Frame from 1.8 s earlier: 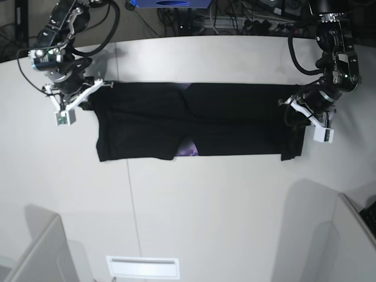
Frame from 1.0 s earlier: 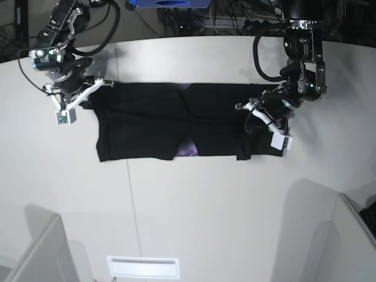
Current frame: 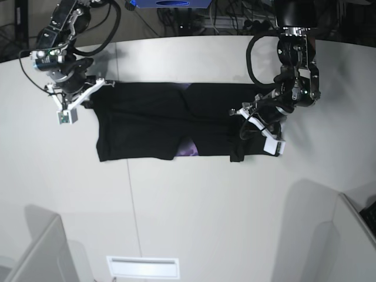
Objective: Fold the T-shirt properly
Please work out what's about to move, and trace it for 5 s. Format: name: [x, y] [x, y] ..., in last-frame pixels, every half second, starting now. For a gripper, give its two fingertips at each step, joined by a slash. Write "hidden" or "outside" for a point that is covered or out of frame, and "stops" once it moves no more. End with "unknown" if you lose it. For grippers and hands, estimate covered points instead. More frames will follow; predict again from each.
black T-shirt with sun print: [189, 120] [189, 120] [189, 120] [189, 120] [189, 120] [189, 120] [189, 120] [196, 122] [202, 122] [220, 123] [220, 125]
robot's left gripper: [234, 135]/[232, 135] [209, 135]/[189, 131] [286, 134]/[286, 134] [334, 111]/[334, 111] [335, 109]/[335, 109] [307, 109]/[306, 109] [284, 124]/[283, 124] [273, 124]/[273, 124] [276, 124]/[276, 124] [274, 122]/[274, 122] [260, 126]/[260, 126]
robot's right gripper: [92, 112]/[92, 112] [92, 112]/[92, 112] [107, 129]/[92, 128] [103, 142]/[85, 133] [117, 135]/[98, 130] [129, 137]/[111, 132] [120, 131]/[118, 130] [138, 137]/[136, 137] [149, 149]/[147, 149] [193, 152]/[191, 152] [215, 157]/[213, 158]

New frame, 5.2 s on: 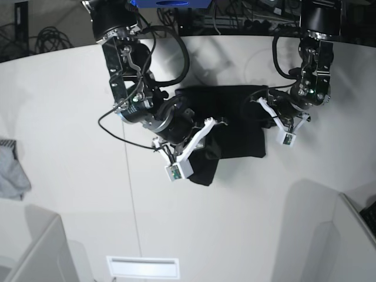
black T-shirt with sun print: [220, 126] [225, 126] [224, 125] [224, 124] [224, 123] [225, 123] [230, 121] [233, 119] stops
robot's left gripper: [261, 125]/[261, 125] [291, 114]/[291, 114] [309, 101]/[309, 101] [310, 102]/[309, 102] [310, 101]/[309, 101] [324, 104]/[324, 104] [333, 106]/[332, 106] [329, 104]/[328, 104] [302, 113]/[302, 113] [285, 116]/[267, 121] [271, 124]/[256, 129]
robot's right gripper: [217, 160]/[215, 161] [235, 153]/[233, 153] [234, 145]/[232, 146] [233, 142]/[231, 143] [243, 136]/[226, 139] [267, 126]/[249, 133] [295, 111]/[278, 122] [292, 120]/[276, 134] [205, 142]/[205, 142] [187, 131]/[187, 131] [169, 131]/[169, 131]

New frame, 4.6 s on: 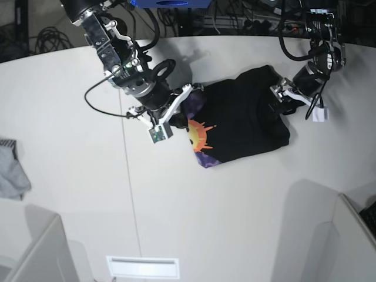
black T-shirt with sun print: [236, 117] [235, 117] [228, 118] [216, 117] [209, 114] [200, 115] [192, 115] [186, 116] [185, 118] [185, 123] [185, 123]
robot's left gripper: [282, 117]/[264, 122] [270, 123]/[258, 126] [258, 129]/[255, 129] [232, 136]/[230, 134] [217, 140]/[215, 137] [203, 144]/[203, 140] [184, 144]/[185, 140] [175, 146]/[176, 142] [172, 163]/[174, 146] [181, 220]/[174, 193] [281, 170]/[281, 170]
robot's right gripper: [185, 130]/[185, 130] [169, 130]/[169, 130] [139, 132]/[139, 132] [102, 121]/[102, 121] [99, 116]/[99, 116] [94, 114]/[94, 114] [95, 108]/[95, 107] [95, 105]/[95, 105] [95, 105]/[95, 105] [96, 104]/[96, 104] [93, 109]/[93, 109]

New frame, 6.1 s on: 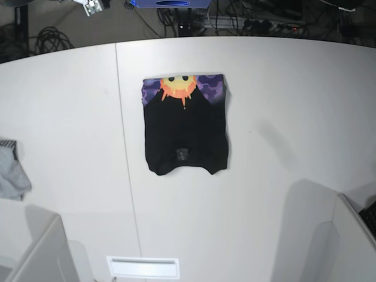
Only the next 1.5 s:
robot's left gripper: [330, 13]/[330, 13] outside outside [249, 10]/[249, 10]
robot's right gripper: [107, 10]/[107, 10] outside outside outside

